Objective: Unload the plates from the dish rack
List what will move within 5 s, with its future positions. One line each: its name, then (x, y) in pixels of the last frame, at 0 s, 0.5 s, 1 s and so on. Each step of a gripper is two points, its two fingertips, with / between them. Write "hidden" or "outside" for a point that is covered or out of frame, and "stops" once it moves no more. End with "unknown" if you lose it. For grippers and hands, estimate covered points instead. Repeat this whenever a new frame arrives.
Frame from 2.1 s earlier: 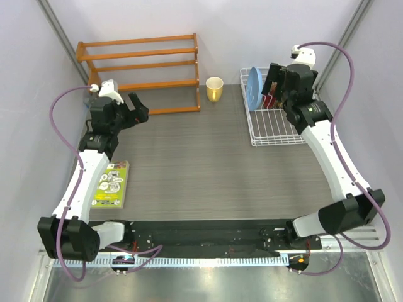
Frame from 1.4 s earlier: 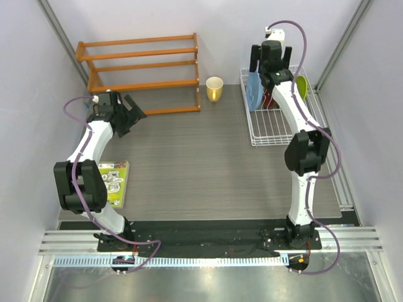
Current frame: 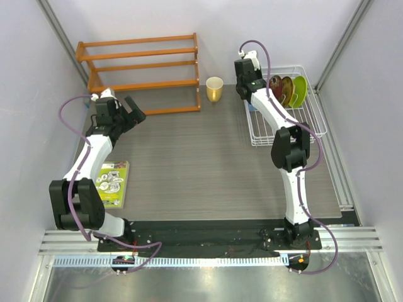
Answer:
blue plate: (254, 89) (256, 85) (247, 68) (214, 96) (197, 121) (188, 126) (182, 136) (175, 148) (172, 152) stops
robot's left gripper: (127, 126)/(144, 115) (126, 125)/(143, 114) (129, 126)/(146, 115) (143, 127)/(156, 117) (155, 130)/(166, 121) (170, 126)/(171, 126) (163, 138)/(164, 138) (156, 152)/(157, 152) (139, 160)/(154, 152) (137, 144)/(153, 135) (137, 144)/(153, 136)
robot's right gripper: (262, 85)/(262, 85) (264, 80)/(264, 80) (262, 63)/(262, 63) (236, 105)/(236, 105) (220, 117)/(220, 117) (213, 120)/(213, 120) (224, 111)/(245, 111) (263, 93)/(283, 96) (263, 88)/(282, 88) (275, 88)/(292, 88) (279, 91)/(280, 91)

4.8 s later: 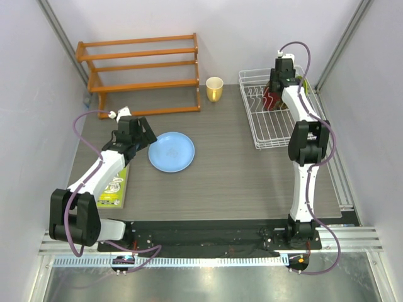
red floral plate: (273, 93) (273, 92) (261, 88) (236, 106) (212, 116) (199, 119) (197, 126) (170, 144) (170, 150) (173, 151) (174, 152)
robot's left gripper: (137, 144)/(153, 136) (137, 144)/(153, 136) (137, 142)/(154, 134) (152, 132)/(167, 124) (171, 135)/(181, 127) (184, 129)/(188, 124) (185, 128)/(185, 128) (155, 145)/(155, 145) (157, 153)/(160, 150) (153, 154)/(164, 146) (147, 138)/(159, 130)
robot's right gripper: (276, 89)/(287, 90) (278, 90)/(279, 91) (279, 87)/(281, 87) (260, 86)/(262, 86) (219, 119)/(220, 119) (206, 123)/(207, 123) (203, 122)/(214, 125) (237, 109)/(251, 113) (255, 105)/(270, 110) (271, 103)/(287, 107) (278, 96)/(293, 98)

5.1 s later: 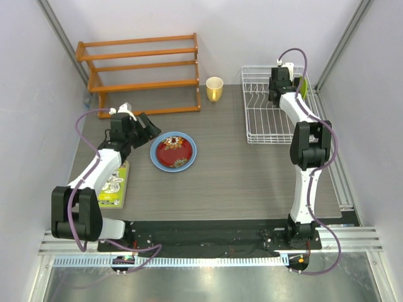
yellow patterned plate with brown rim: hidden (285, 92) (287, 91) hidden hidden (218, 113) (195, 119) (196, 119) (177, 135) (174, 146) (173, 151)
robot's left gripper: (147, 138)/(159, 130) (147, 137)/(160, 129) (147, 137)/(160, 130) (147, 136)/(160, 129) (148, 134)/(161, 126) (164, 130)/(174, 122) (184, 133)/(191, 125) (189, 126)/(189, 125) (169, 141)/(169, 140) (166, 151)/(167, 150) (161, 157)/(172, 150)
robot's right gripper: (279, 97)/(294, 98) (284, 85)/(298, 86) (289, 90)/(291, 90) (288, 89)/(290, 89) (291, 74)/(294, 75) (228, 110)/(230, 110) (201, 118)/(203, 118) (199, 119)/(203, 121) (220, 117)/(230, 120) (235, 120)/(246, 124) (254, 109)/(267, 113)

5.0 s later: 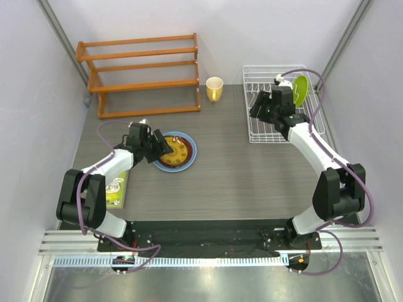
lime green plate: (298, 91) (298, 91) (298, 91) (298, 91) (298, 91) (298, 91) (290, 84) (276, 71) (226, 120) (209, 118) (199, 125)
robot's left gripper: (162, 156)/(172, 150) (154, 153)/(169, 146) (156, 139)/(174, 132) (157, 133)/(175, 127) (157, 135)/(175, 128) (158, 136)/(175, 129) (156, 135)/(174, 129) (157, 135)/(175, 129) (172, 138)/(185, 131) (183, 137)/(193, 129) (189, 130)/(193, 128)
robot's right gripper: (252, 111)/(265, 115) (281, 95)/(297, 99) (298, 88)/(312, 92) (302, 87)/(311, 89) (306, 89)/(309, 90) (306, 91)/(307, 91) (304, 87)/(305, 87) (300, 73)/(301, 73) (240, 123)/(241, 123) (222, 121)/(223, 121) (214, 127)/(215, 128)

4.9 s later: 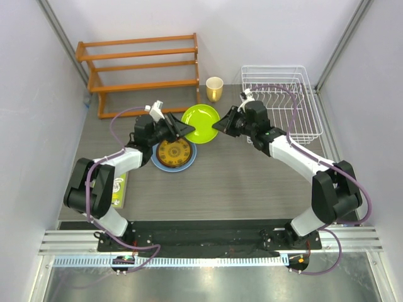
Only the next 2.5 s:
lime green plate: (200, 124) (190, 130) (181, 139) (174, 148) stops
robot's left gripper: (189, 131)/(194, 127) (183, 130)/(184, 130) (165, 145)/(166, 144) (161, 150)/(167, 147) (153, 154)/(167, 147) (134, 135)/(153, 127)
robot's right gripper: (214, 126)/(214, 127) (213, 131)/(221, 134) (222, 134)/(231, 137) (224, 136)/(233, 138) (229, 137)/(240, 139) (261, 130)/(282, 133)

